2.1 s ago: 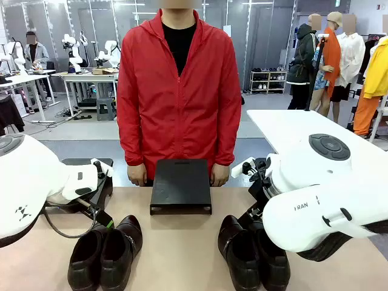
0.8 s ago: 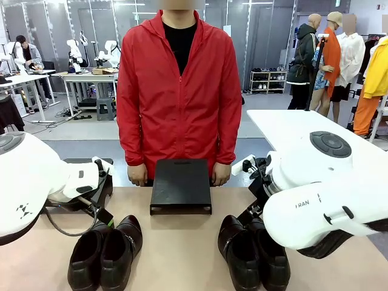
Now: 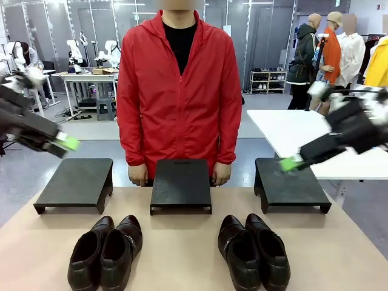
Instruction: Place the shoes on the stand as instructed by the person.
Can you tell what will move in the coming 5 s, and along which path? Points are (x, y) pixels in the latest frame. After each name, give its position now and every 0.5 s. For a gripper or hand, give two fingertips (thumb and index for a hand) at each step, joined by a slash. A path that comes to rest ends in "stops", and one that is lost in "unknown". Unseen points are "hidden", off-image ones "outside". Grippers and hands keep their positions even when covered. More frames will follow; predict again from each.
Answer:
hand on the left: (147, 183)/(143, 186) (148, 183)/(145, 186) (150, 183)/(147, 186) (149, 178)/(145, 181) (143, 165)/(139, 168) (137, 152)/(132, 156) (124, 149)/(113, 158) (110, 146)/(95, 159) (113, 141)/(97, 155) (115, 136)/(100, 151) (117, 132)/(102, 147)
hand on the right: (213, 182)/(217, 185) (215, 182)/(218, 185) (217, 182)/(220, 185) (216, 182)/(220, 185) (213, 183)/(217, 186) (210, 183)/(214, 186) (210, 182)/(214, 185) (210, 180)/(213, 184) (216, 182)/(219, 186) (221, 184)/(226, 188) (226, 185)/(230, 189)
robot's left gripper: (76, 149)/(66, 155) outside outside outside outside outside outside outside outside outside outside
robot's right gripper: (295, 169)/(283, 167) (387, 193)/outside outside outside stops

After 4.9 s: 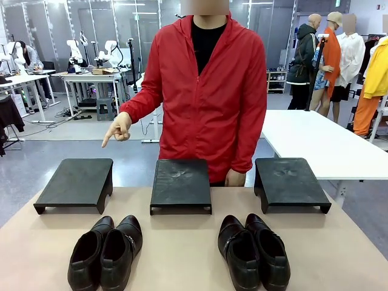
black leather shoe: (89, 254) (89, 254) (89, 254) (89, 254) (89, 254) (89, 254) (89, 254) (89, 254) (69, 237) (49, 220) (29, 203)
black leather shoe: (121, 253) (121, 253) (121, 253) (121, 253) (121, 253) (121, 253) (121, 253) (121, 253) (101, 237) (81, 221) (61, 204)
robot's left gripper: outside (44, 216)/(11, 224) (85, 227)/(49, 225) (109, 227)/(74, 227) (118, 231)/(84, 237) (120, 241)/(87, 246) (106, 259)/(102, 259) (106, 261)/(103, 261) (106, 259)/(103, 259) (81, 227)/(78, 227) (43, 208)/(40, 208)

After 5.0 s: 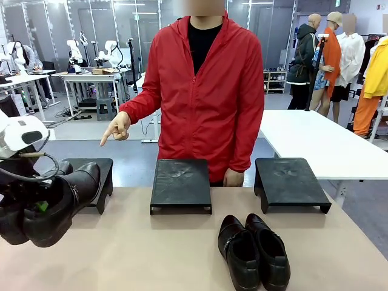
black leather shoe: (29, 203) (29, 207) (28, 191) (37, 179) (50, 172) (57, 171) (61, 172) (64, 174) stops
black leather shoe: (61, 204) (60, 209) (57, 192) (63, 180) (74, 172) (81, 171) (84, 172) (86, 175) stops
hand on the left: (116, 132)/(101, 145) (118, 130)/(102, 144) (120, 128)/(104, 141) (121, 125)/(104, 137) (121, 122)/(104, 134) (121, 122)/(104, 134) (121, 123)/(103, 135) (120, 123)/(102, 135) (119, 124)/(102, 133) (126, 131)/(118, 131) (140, 155)/(142, 155)
robot's left gripper: (43, 208)/(40, 208) (43, 212)/(40, 212) (41, 201)/(38, 201) (44, 181)/(42, 181) (61, 177)/(58, 177) (67, 176)/(65, 176) (72, 177)/(70, 177) (73, 180)/(71, 180) (84, 174)/(64, 174) (84, 166)/(62, 165) (84, 166)/(60, 165)

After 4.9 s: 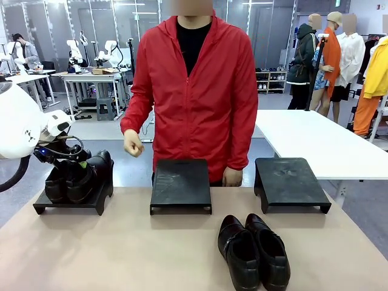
hand on the left: (139, 151)/(142, 150) (143, 172)/(140, 178) (150, 180)/(146, 185) (150, 180)/(147, 185) (152, 180)/(149, 185) (154, 180)/(152, 185) (155, 180)/(152, 184) (154, 182)/(150, 186) (136, 184)/(132, 189) (141, 183)/(136, 189) (147, 183)/(143, 187)
hand on the right: (223, 184)/(227, 188) (220, 183)/(224, 186) (218, 182)/(222, 186) (219, 182)/(223, 185) (223, 180)/(226, 183) (225, 176)/(229, 180) (235, 138)/(242, 139) (259, 49)/(273, 45) (235, 133)/(255, 145) (236, 133)/(256, 146) (241, 132)/(260, 146)
robot's left gripper: (84, 166)/(60, 165) (84, 166)/(61, 166) (84, 166)/(61, 166) (81, 160)/(56, 160) (19, 139)/outside outside outside stops

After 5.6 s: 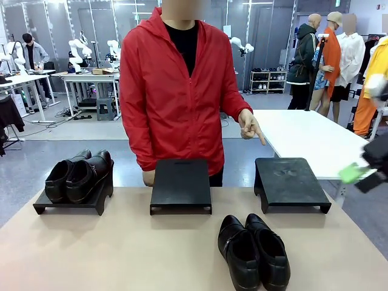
black leather shoe: (239, 253) (239, 253) (239, 253) (239, 253) (239, 253) (239, 253) (239, 253) (243, 248) (269, 224) (316, 196) (314, 186)
black leather shoe: (269, 252) (269, 252) (269, 252) (269, 252) (269, 252) (269, 252) (269, 252) (273, 248) (301, 223) (350, 194) (347, 185)
robot's right gripper: (357, 191)/(340, 180) (307, 204)/(278, 193) (289, 221)/(255, 213) (276, 234)/(243, 228) (271, 245)/(239, 242) (259, 259)/(250, 258) (256, 261)/(255, 261) (258, 260)/(255, 260) (286, 229)/(283, 229) (343, 203)/(340, 203) (347, 206)/(344, 206)

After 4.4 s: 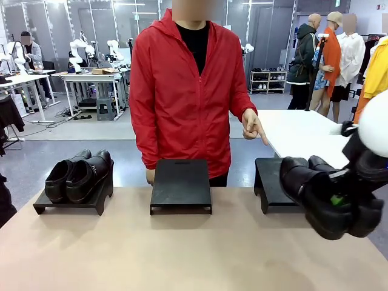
black leather shoe: (316, 198) (314, 188) (313, 178) (308, 167) (293, 160) (283, 163) (280, 167) (279, 170) stops
black leather shoe: (350, 196) (347, 187) (344, 177) (337, 167) (318, 160) (306, 164) (303, 168) (302, 170) stops
hand on the left: (156, 181)/(153, 185) (157, 181)/(153, 185) (157, 181)/(153, 184) (157, 181)/(153, 184) (157, 181)/(153, 184) (157, 181)/(153, 185) (156, 181)/(153, 186) (156, 181)/(153, 185) (158, 179)/(155, 183) (162, 177)/(159, 182) (165, 175)/(162, 180)
hand on the right: (249, 130)/(267, 145) (249, 130)/(267, 144) (249, 129)/(267, 144) (249, 129)/(267, 143) (248, 126)/(267, 140) (247, 125)/(267, 139) (246, 125)/(266, 139) (247, 126)/(267, 139) (247, 126)/(266, 140) (241, 133)/(261, 143) (240, 152)/(253, 159)
robot's right gripper: (336, 204)/(333, 204) (347, 206)/(344, 205) (345, 204)/(342, 204) (330, 172)/(327, 172) (311, 166)/(309, 166) (298, 169)/(296, 168) (294, 174)/(292, 174) (295, 178)/(290, 177) (305, 174)/(283, 172) stops

